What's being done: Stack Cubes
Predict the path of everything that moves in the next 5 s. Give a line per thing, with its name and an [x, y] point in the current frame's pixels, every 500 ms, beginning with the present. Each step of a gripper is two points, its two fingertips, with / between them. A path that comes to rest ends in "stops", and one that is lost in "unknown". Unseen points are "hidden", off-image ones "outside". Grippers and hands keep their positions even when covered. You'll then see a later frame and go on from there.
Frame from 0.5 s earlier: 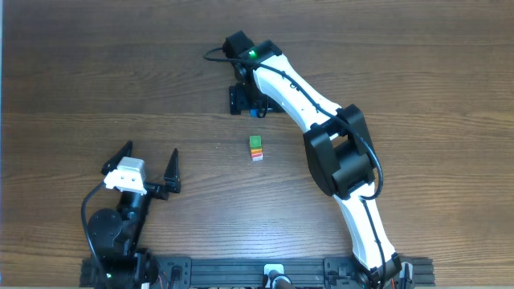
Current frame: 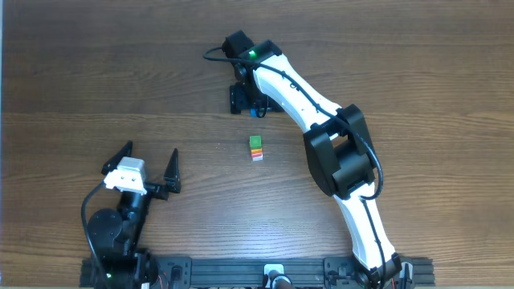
blue cube: [255, 112] hidden hidden hidden hidden hidden hidden hidden hidden [255, 138] [255, 138]
robot's right gripper: [242, 110]/[272, 109] [245, 114]/[269, 112] [254, 114]/[260, 113] [255, 111]/[260, 110] [256, 104]/[262, 103] [254, 137]/[260, 136] [252, 140]/[258, 139] [254, 143]/[260, 143] [254, 143]/[259, 143] [244, 144]/[267, 143] [233, 117]/[271, 115]

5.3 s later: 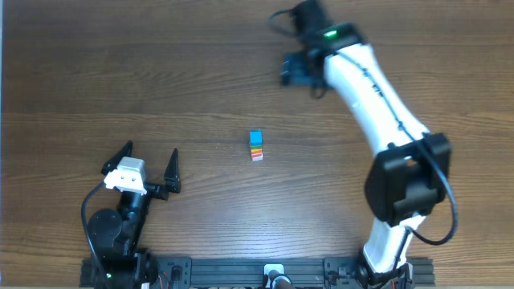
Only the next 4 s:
robot's right gripper: [291, 78]/[329, 81] [344, 50]/[391, 54] [390, 103]/[446, 112] [387, 151]/[443, 154] [371, 151]/[421, 151] [357, 149]/[402, 147] [352, 145]/[396, 141] stops

